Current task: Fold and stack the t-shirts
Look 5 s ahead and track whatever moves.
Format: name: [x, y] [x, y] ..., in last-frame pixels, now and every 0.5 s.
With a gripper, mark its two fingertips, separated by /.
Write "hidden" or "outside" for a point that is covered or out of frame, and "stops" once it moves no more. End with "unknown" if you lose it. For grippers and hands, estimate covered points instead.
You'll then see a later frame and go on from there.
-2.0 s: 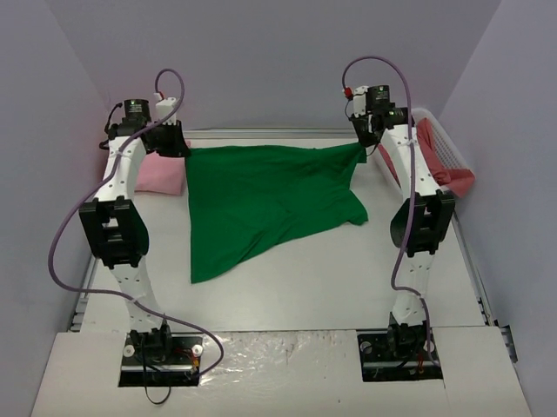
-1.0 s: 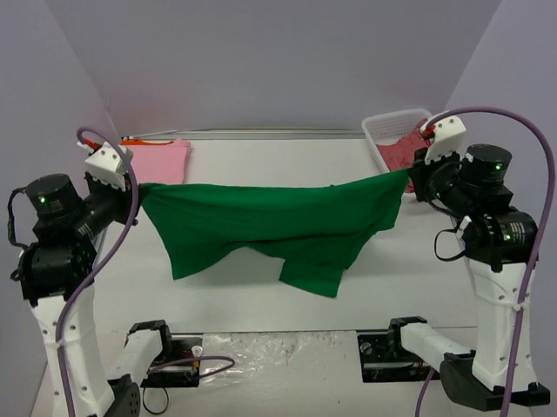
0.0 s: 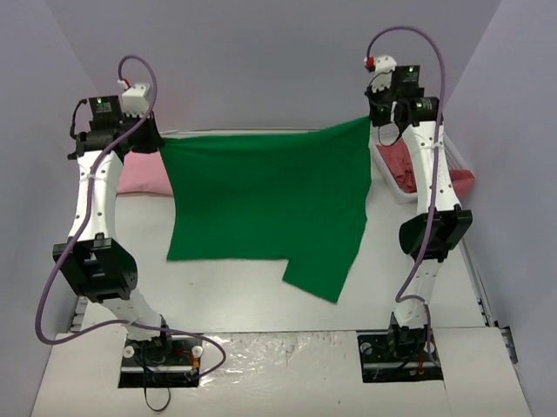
green t-shirt: [273, 198] [281, 165] [268, 226] [267, 219] [267, 219] [267, 219] [270, 218] [289, 209] stops
robot's left gripper: [162, 142]/[162, 142] [124, 140]/[124, 140] [151, 216]/[172, 246] [171, 200]/[185, 204] [177, 171]/[181, 172] [173, 187]/[178, 188] [168, 185]/[175, 187] [177, 188]/[183, 190] [188, 185]/[191, 186] [208, 161]/[208, 161] [214, 175]/[214, 175]
robot's right gripper: [371, 116]/[371, 116] [424, 114]/[424, 114] [403, 212]/[435, 193] [378, 169]/[378, 169] [324, 154]/[324, 154] [316, 170]/[316, 170] [315, 169]/[315, 169] [344, 167]/[344, 167] [333, 162]/[335, 161] [350, 188]/[350, 188] [355, 215]/[355, 215]

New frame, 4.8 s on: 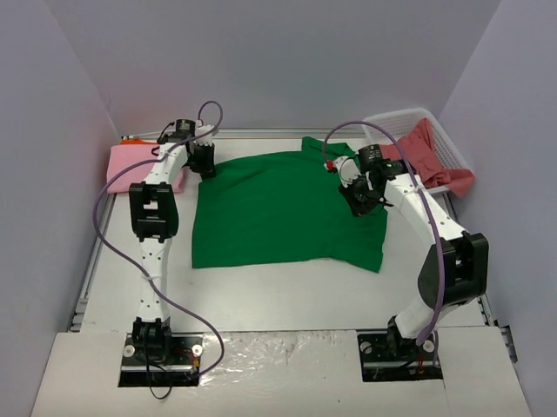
robot's left gripper: [216, 175]/[216, 175] [206, 170]/[206, 170] [198, 156]/[203, 159] [199, 236]/[204, 244] [186, 266]/[192, 279] [187, 258]/[193, 271] [189, 259]/[194, 271] [195, 264]/[195, 265] stops
robot's right gripper: [354, 216]/[354, 216] [354, 216]/[354, 216] [349, 222]/[354, 218] [355, 232]/[365, 224] [356, 237]/[366, 230] [356, 239]/[366, 232] [357, 242]/[367, 236] [358, 243]/[367, 237] [359, 244]/[369, 237] [371, 248]/[377, 244] [379, 256]/[386, 252]

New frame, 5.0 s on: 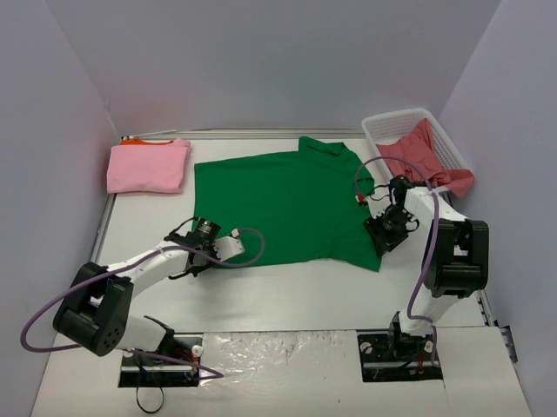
green t-shirt: [289, 208] [289, 208] [289, 208] [289, 206] [289, 202] [289, 194] stops
robot's left gripper: [195, 264]/[195, 264] [195, 264]/[195, 264] [195, 264]/[195, 264] [195, 264]/[195, 264] [199, 251]/[199, 251] [189, 218]/[189, 218] [190, 222]/[190, 222] [194, 216]/[194, 216] [185, 203]/[198, 218] [187, 229]/[195, 242] [189, 232]/[196, 245]
robot's right gripper: [379, 256]/[386, 252] [377, 261]/[383, 258] [379, 257]/[379, 257] [384, 249]/[384, 249] [388, 238]/[388, 238] [389, 208]/[389, 208] [376, 193]/[376, 193] [359, 198]/[359, 198] [356, 199]/[369, 190] [364, 221]/[377, 211] [363, 237]/[375, 228]

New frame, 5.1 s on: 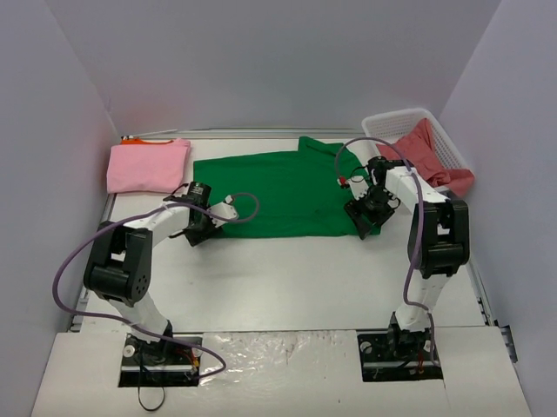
green t-shirt: [287, 192] [287, 192] [285, 201] [283, 210] [285, 232] [286, 236] stops
robot's left gripper: [191, 233]/[196, 241] [194, 236]/[194, 236] [193, 237]/[193, 237] [183, 240]/[183, 240] [175, 256]/[177, 264] [180, 238]/[186, 255] [189, 190]/[201, 197] [192, 194]/[201, 198] [201, 202]/[201, 202] stops
robot's right gripper: [362, 239]/[374, 230] [371, 238]/[375, 235] [374, 239]/[374, 239] [382, 243]/[382, 243] [391, 263]/[394, 260] [388, 247]/[396, 238] [349, 189]/[356, 183] [342, 193]/[348, 187] [337, 186]/[345, 179] [321, 187]/[327, 181] [323, 182]/[323, 182]

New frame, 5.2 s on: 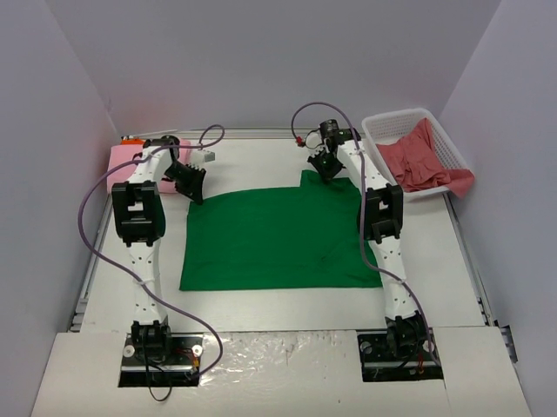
green t-shirt: [286, 237] [287, 239] [287, 243] [287, 247] stops
robot's left gripper: [202, 203]/[202, 203] [205, 203]/[205, 203] [198, 210]/[198, 210] [195, 220]/[195, 220] [196, 229]/[196, 229] [194, 241]/[196, 245] [189, 230]/[192, 235] stops
robot's right gripper: [325, 182]/[325, 182] [333, 169]/[333, 169] [342, 190]/[342, 190] [347, 204]/[347, 204] [347, 211]/[347, 211] [346, 226]/[346, 226] [343, 237]/[343, 237] [343, 248]/[348, 241] [332, 240]/[337, 235] [333, 234]/[333, 234] [331, 250]/[331, 250]

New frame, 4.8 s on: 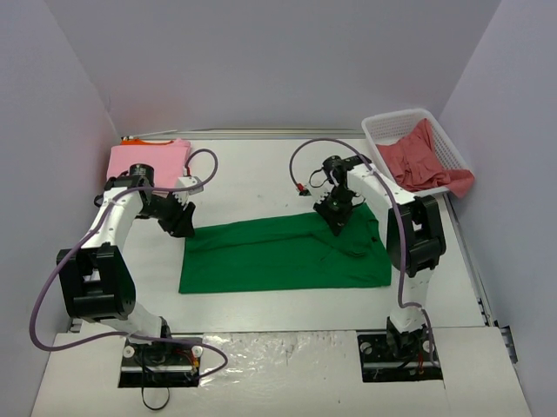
green t-shirt: [287, 251] [287, 251] [287, 251] [287, 251] [287, 251] [287, 251] [286, 253] [285, 255] [285, 255] [285, 255] [275, 241]
robot's left gripper: [189, 230]/[194, 235] [190, 231]/[195, 236] [193, 239]/[198, 244] [195, 242]/[199, 248] [193, 240]/[197, 246] [195, 245]/[195, 245] [188, 246]/[189, 247] [186, 276]/[186, 278] [183, 239]/[183, 239] [208, 252]/[208, 252] [206, 255]/[206, 255]
robot's right gripper: [335, 236]/[335, 236] [324, 261]/[326, 258] [323, 246]/[327, 241] [334, 250]/[338, 245] [333, 250]/[337, 245] [334, 250]/[338, 245] [334, 250]/[338, 246] [335, 251]/[339, 246] [344, 255]/[344, 255] [345, 264]/[345, 264] [336, 231]/[336, 231]

